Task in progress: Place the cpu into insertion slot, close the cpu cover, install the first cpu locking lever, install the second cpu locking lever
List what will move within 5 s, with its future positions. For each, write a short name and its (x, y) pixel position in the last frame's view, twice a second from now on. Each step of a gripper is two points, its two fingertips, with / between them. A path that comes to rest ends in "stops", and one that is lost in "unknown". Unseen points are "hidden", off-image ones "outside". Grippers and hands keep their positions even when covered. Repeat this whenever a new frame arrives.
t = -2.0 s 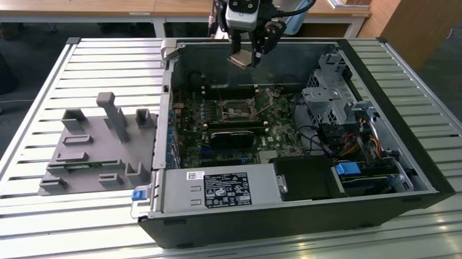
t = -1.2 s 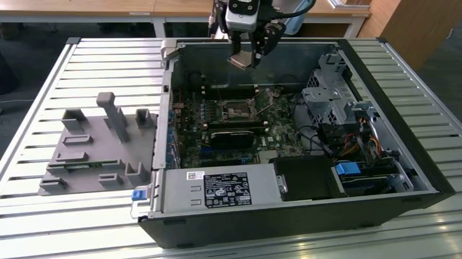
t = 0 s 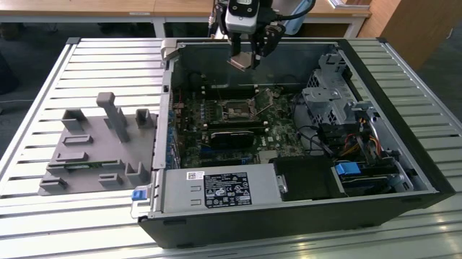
gripper: (255, 81)/(237, 71) (255, 81)/(238, 72) (255, 82)/(238, 72) (255, 84)/(240, 73) (254, 85)/(241, 73) (254, 86)/(242, 74) (254, 87)/(243, 74) stops

